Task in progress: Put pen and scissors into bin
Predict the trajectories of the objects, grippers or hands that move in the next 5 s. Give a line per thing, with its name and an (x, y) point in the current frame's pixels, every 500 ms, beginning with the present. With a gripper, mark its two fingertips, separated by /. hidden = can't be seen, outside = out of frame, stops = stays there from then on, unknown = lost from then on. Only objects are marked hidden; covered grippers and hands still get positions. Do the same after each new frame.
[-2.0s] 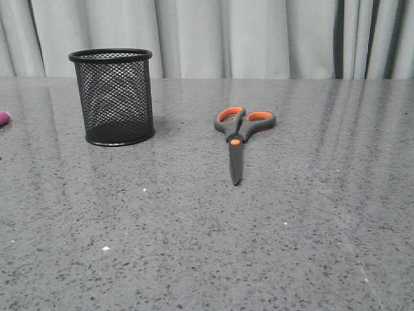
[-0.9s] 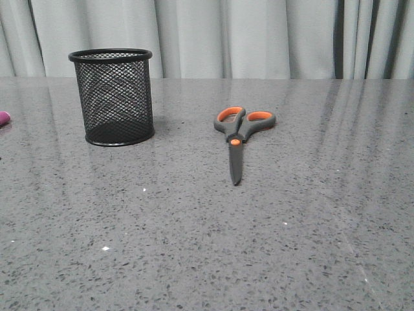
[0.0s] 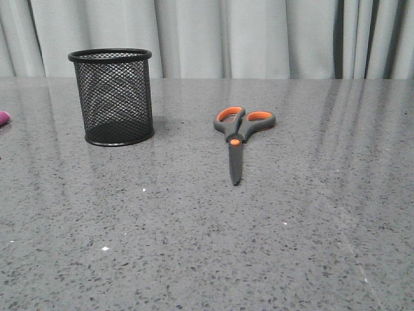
pink pen: (3, 118) (3, 118) (3, 118) (3, 118) (3, 118) (3, 118) (3, 118) (3, 118) (3, 118) (4, 113) (6, 102)

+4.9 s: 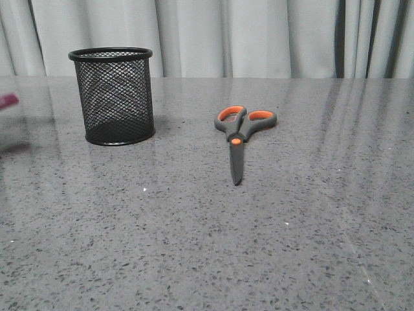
pink pen: (6, 102) hidden (91, 6) (114, 30) (122, 48) (124, 55) (118, 78) (116, 84) stops
robot's left gripper: outside outside outside (116, 37)/(123, 36) (123, 55)/(129, 55) (124, 60)/(132, 60) (96, 9)/(125, 6) outside outside outside outside
robot's right gripper: outside outside outside outside outside outside outside outside outside outside outside/(321, 27)

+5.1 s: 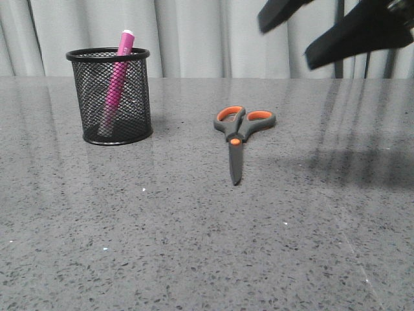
grey and orange scissors: (241, 136) (241, 136) (241, 136) (241, 136) (240, 136) (241, 133) (250, 121) (214, 71) (158, 32) (112, 5) (110, 26)
robot's right gripper: (267, 19)/(305, 47) (241, 109)/(279, 111) (230, 120)/(267, 121) (230, 131)/(266, 132) (221, 138)/(257, 136) (228, 136)/(255, 133) (240, 128)/(256, 125) outside/(221, 2) outside outside (91, 2)/(107, 4)

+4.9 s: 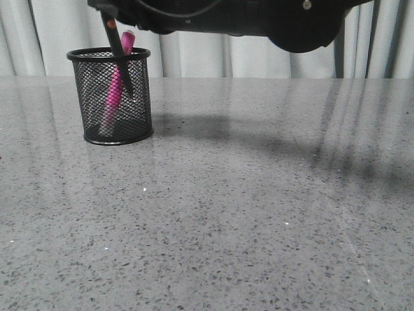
pink pen: (116, 84) (116, 84) (116, 84) (116, 83) (112, 82) (110, 81) stops
grey and orange scissors: (111, 23) (107, 39) (105, 45) (102, 47) (92, 54) (89, 56) stops
robot's right gripper: outside (90, 18)/(105, 18) (94, 34)/(109, 33) (94, 34)/(110, 33) (86, 27)/(110, 27) outside outside outside outside stops

